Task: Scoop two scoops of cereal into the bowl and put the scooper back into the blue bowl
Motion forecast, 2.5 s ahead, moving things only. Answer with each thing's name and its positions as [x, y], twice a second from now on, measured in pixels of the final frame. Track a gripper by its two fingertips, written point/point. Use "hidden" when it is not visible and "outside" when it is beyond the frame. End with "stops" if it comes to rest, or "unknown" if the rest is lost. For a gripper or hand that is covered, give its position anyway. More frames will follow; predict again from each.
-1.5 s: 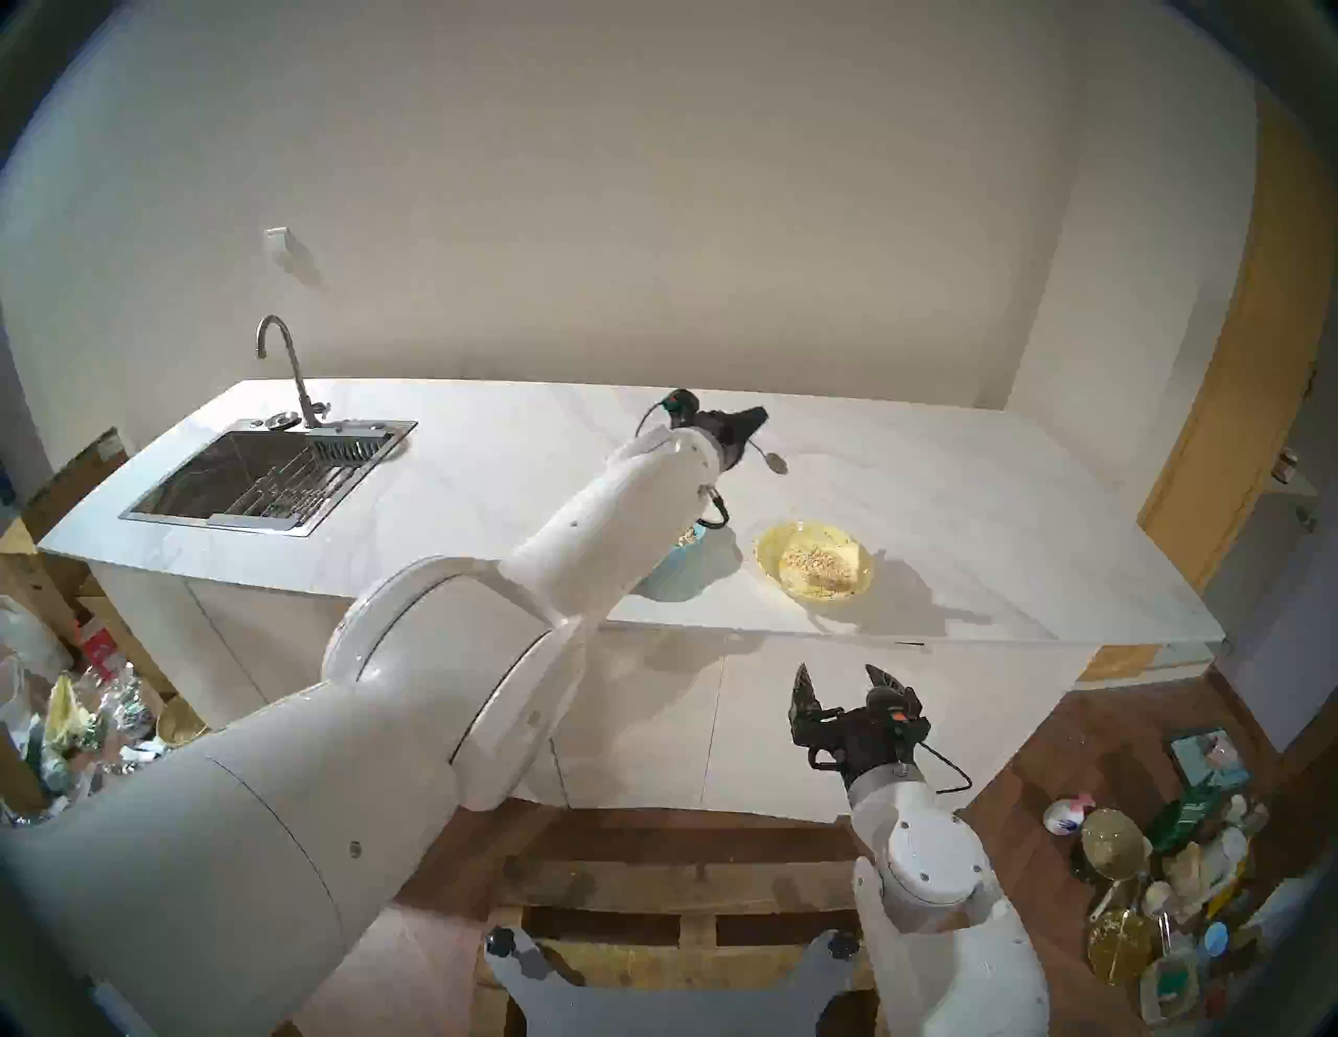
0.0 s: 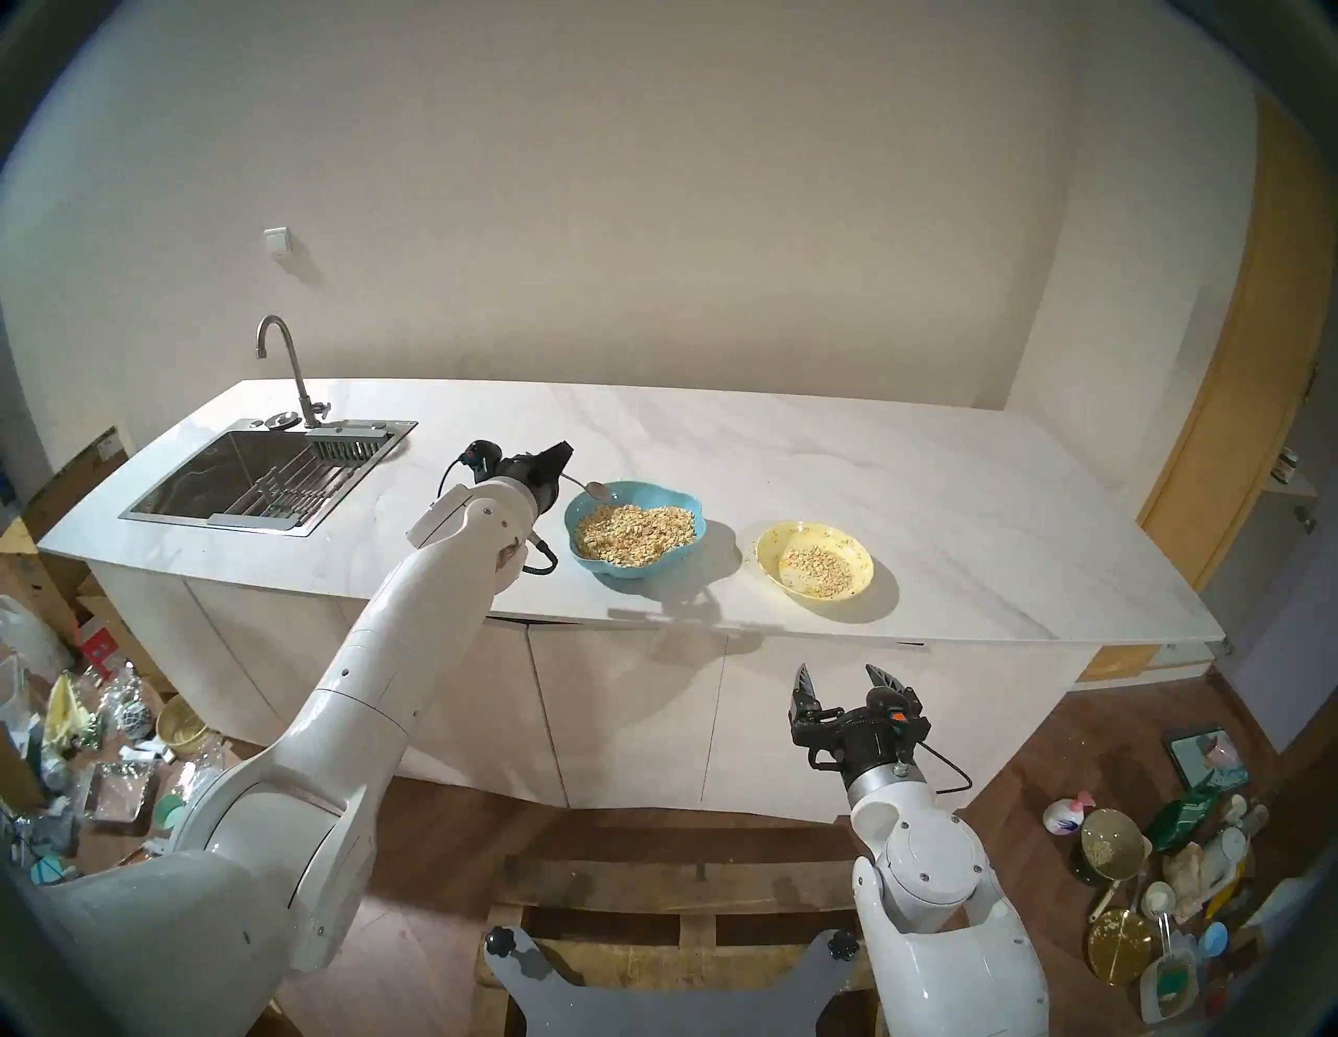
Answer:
small metal scooper: [585, 487] [594, 512] [627, 537] stops
robot's left gripper: [549, 460]/[551, 459] [553, 481]/[579, 463] [528, 436]/[578, 419] [547, 440]/[611, 447] [478, 511]/[554, 509] [486, 557]/[558, 550]

